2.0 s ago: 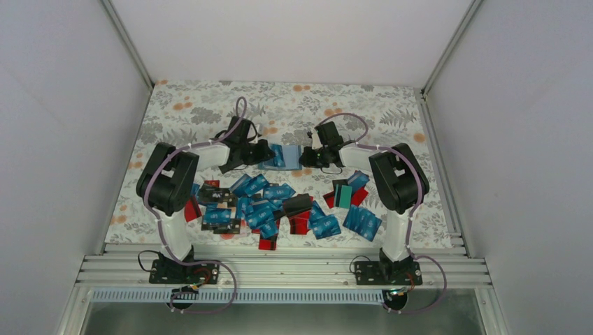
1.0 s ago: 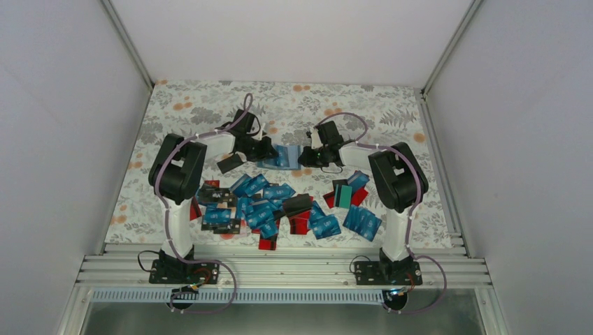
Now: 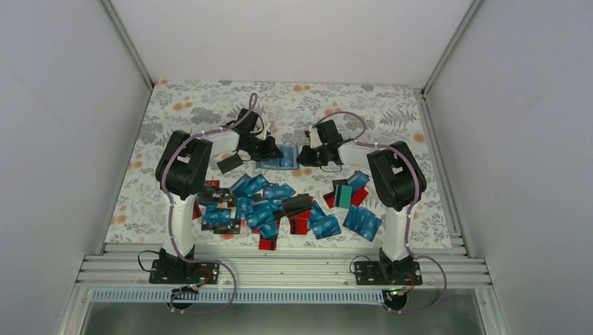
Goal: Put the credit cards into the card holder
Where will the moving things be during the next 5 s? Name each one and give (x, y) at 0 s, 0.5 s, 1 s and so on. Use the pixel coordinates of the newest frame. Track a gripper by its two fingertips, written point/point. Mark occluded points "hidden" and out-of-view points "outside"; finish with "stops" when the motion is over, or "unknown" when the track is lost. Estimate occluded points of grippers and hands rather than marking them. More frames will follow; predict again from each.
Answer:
robot's left gripper: (282, 156)/(282, 156) (280, 158)/(283, 157) (276, 159)/(287, 157) (269, 158)/(285, 156) (272, 157)/(274, 156) stops
robot's right gripper: (297, 160)/(299, 161) (297, 160)/(299, 161) (296, 161)/(298, 161) (295, 159)/(298, 159) (289, 157)/(294, 157) (287, 159)/(292, 160) (287, 160)/(292, 161) (288, 160)/(292, 160) (287, 155)/(292, 155) (285, 155)/(290, 155) (277, 151)/(282, 151)

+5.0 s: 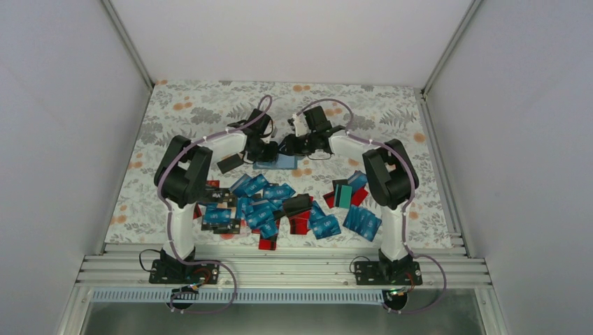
robot's left gripper: (274, 159)/(275, 159) (259, 151)/(259, 151) (243, 161)/(244, 161) (247, 158)/(248, 158) (269, 166)/(271, 166) (285, 177)/(291, 179) (287, 196)/(292, 198) (287, 203)/(288, 204) stops
robot's right gripper: (276, 151)/(281, 151) (268, 152)/(273, 152) (255, 156)/(260, 156) (254, 149)/(261, 148) (286, 155)/(296, 154) (311, 189)/(325, 190) (304, 206)/(315, 207) (304, 206)/(314, 208) (305, 206)/(313, 208) (307, 200)/(314, 201) (309, 200)/(313, 201)

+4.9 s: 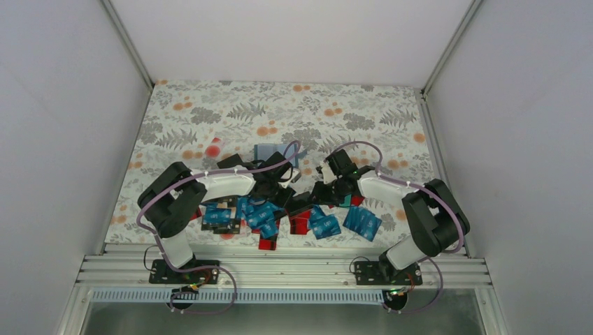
black credit card: (298, 201) (297, 199) (290, 184) (283, 170) (279, 173) (277, 181) (277, 186) (280, 176) (276, 154) (273, 139) (270, 135)
robot's left gripper: (290, 202)/(291, 203) (289, 202)/(290, 202) (286, 195)/(287, 196) (278, 162)/(284, 165) (268, 159)/(276, 170) (276, 170)/(280, 179) (279, 179)/(280, 179) (281, 170)/(281, 171) (278, 149)/(279, 149) (272, 132)/(273, 132) (270, 130)/(271, 130)
robot's right gripper: (309, 201)/(313, 201) (306, 197)/(308, 197) (300, 190)/(301, 190) (288, 167)/(289, 166) (288, 168)/(288, 167) (290, 177)/(289, 176) (291, 181)/(290, 180) (288, 166)/(292, 154) (294, 147)/(304, 140) (295, 143)/(306, 139) (292, 136)/(303, 133)

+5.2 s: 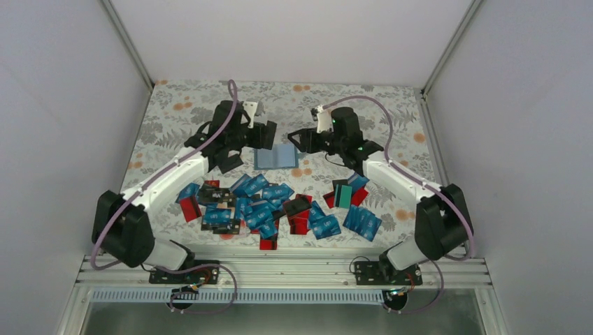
black credit card: (268, 135) (265, 146) (269, 153) (270, 153) stops
robot's left gripper: (268, 129)/(268, 129) (264, 140)/(264, 140) (267, 147)/(267, 146) (269, 146)/(270, 146) (270, 146)/(270, 146) (270, 145)/(270, 145) (271, 142)/(271, 142) (272, 142)/(272, 142) (271, 145)/(272, 145) stops
robot's right gripper: (289, 136)/(300, 134) (281, 147)/(291, 148) (284, 156)/(294, 157) (288, 155)/(297, 156) (290, 157)/(299, 157) (290, 161)/(298, 162) stops

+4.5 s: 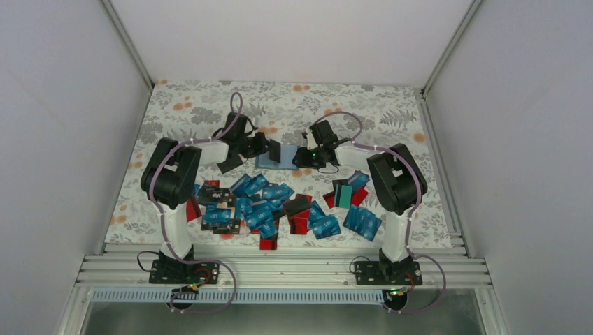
robot's left gripper: (272, 146)/(272, 146) (272, 148)/(273, 148) (274, 150)/(274, 149) (274, 150)/(275, 150) (275, 150)/(275, 150) (273, 154)/(273, 154) (273, 155)/(273, 155) (274, 156)/(274, 156) (276, 156)/(276, 156) (278, 157)/(280, 157) (275, 159)/(283, 157)

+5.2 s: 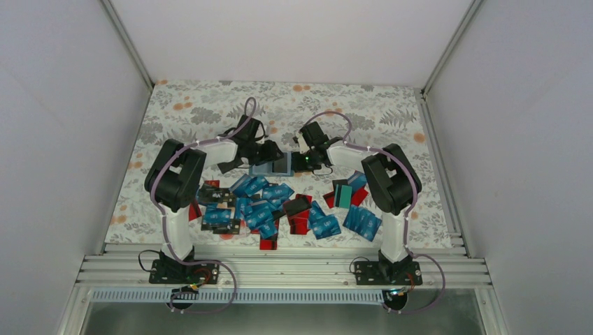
robot's left gripper: (273, 159)/(283, 156) (272, 161)/(285, 159) (274, 160)/(287, 158) (271, 147)/(286, 146) (244, 156)/(261, 154) (243, 162)/(259, 161) (247, 158)/(262, 157) (250, 156)/(264, 155) (253, 149)/(266, 148) (264, 153)/(276, 151) (271, 152)/(282, 150)

